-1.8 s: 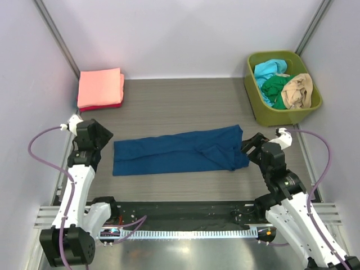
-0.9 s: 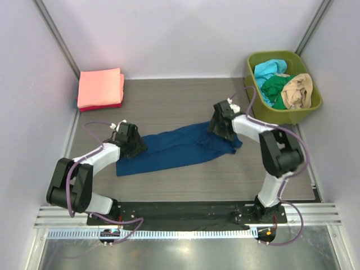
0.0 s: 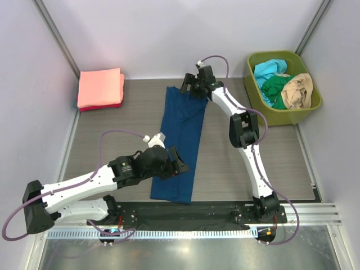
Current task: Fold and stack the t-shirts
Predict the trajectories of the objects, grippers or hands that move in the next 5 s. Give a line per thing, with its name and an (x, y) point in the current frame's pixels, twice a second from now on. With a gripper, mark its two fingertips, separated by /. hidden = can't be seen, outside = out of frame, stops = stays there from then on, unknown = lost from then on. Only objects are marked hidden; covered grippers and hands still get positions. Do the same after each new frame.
dark blue t-shirt: (179, 144) (179, 144) (179, 144) (179, 144) (179, 144) (179, 144) (179, 144) (181, 134) stops
robot's left gripper: (177, 172)/(188, 168) (145, 162)/(161, 158) (121, 165)/(137, 161) (117, 166)/(133, 162) (117, 166)/(133, 162) (129, 167)/(147, 164) (144, 176)/(159, 171) (152, 175)/(165, 171) (151, 183)/(163, 178) (157, 185)/(168, 180) (163, 182)/(174, 178)
robot's right gripper: (179, 93)/(190, 95) (177, 106)/(185, 106) (182, 109)/(190, 108) (184, 113)/(186, 113) (193, 117)/(199, 117) (198, 130)/(213, 132) (191, 117)/(204, 121) (185, 100)/(196, 102) (201, 119)/(216, 123) (198, 168)/(213, 171) (196, 179)/(202, 181)

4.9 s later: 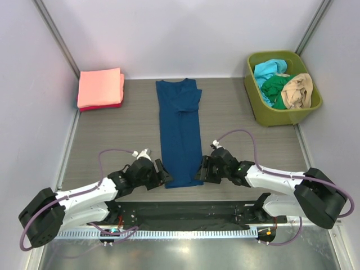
dark blue t-shirt: (181, 133) (181, 136) (182, 137) (183, 137) (182, 135) (181, 126) (181, 119) stops
robot's left gripper: (162, 183)/(173, 178) (173, 180)/(173, 180) (155, 189)/(164, 185) (164, 190)/(172, 186) (171, 190)/(171, 189) (160, 155)/(160, 155) (160, 126)/(160, 126) (158, 113)/(164, 110) (154, 133)/(164, 129) (159, 153)/(169, 149) (164, 152)/(168, 150)
robot's right gripper: (194, 178)/(203, 180) (202, 183)/(202, 183) (207, 186)/(207, 186) (207, 186)/(207, 186) (208, 190)/(208, 190) (204, 147)/(204, 147) (202, 121)/(202, 121) (194, 108)/(204, 112) (201, 126)/(212, 130) (200, 146)/(210, 149) (199, 148)/(204, 149)

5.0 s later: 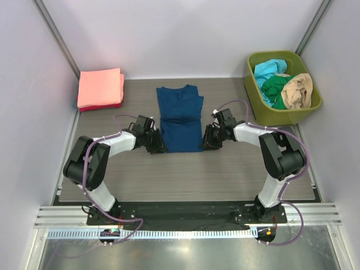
dark blue t-shirt: (181, 119) (183, 127) (186, 150) (185, 156) (184, 152) stops
robot's left gripper: (164, 152)/(168, 150) (170, 158)/(170, 158) (171, 170)/(171, 170) (162, 153)/(162, 153) (160, 138)/(160, 138) (160, 134)/(161, 133) (157, 131)/(165, 128) (170, 167)/(175, 165) (160, 163)/(171, 161) (152, 142)/(166, 139) (162, 141)/(171, 138)
robot's right gripper: (200, 148)/(203, 149) (206, 154)/(206, 154) (218, 161)/(218, 161) (214, 145)/(214, 145) (210, 133)/(210, 133) (204, 128)/(205, 128) (200, 124)/(207, 126) (199, 162)/(202, 163) (203, 162)/(209, 164) (203, 139)/(216, 140) (207, 152)/(220, 153)

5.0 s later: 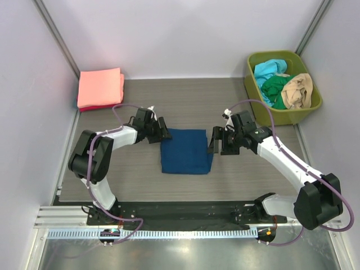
dark blue t-shirt: (185, 151) (184, 149) (148, 120) (122, 95) (112, 83) (108, 83) (100, 87) stops
robot's left gripper: (163, 140)/(171, 137) (169, 138)/(169, 138) (141, 103)/(141, 103) (117, 79)/(117, 79) (102, 63)/(102, 63) (100, 66)/(100, 66) (83, 74)/(84, 74) (76, 84)/(91, 76) (69, 77)/(87, 64) (99, 144)/(115, 132) (113, 149)/(130, 142)
robot's right gripper: (207, 152)/(220, 154) (209, 155)/(222, 156) (208, 154)/(220, 155) (205, 153)/(217, 154) (204, 154)/(215, 156) (203, 155)/(214, 157) (202, 160)/(214, 162) (198, 160)/(209, 162) (200, 155)/(212, 155) (205, 148)/(217, 150) (214, 156)/(226, 161)

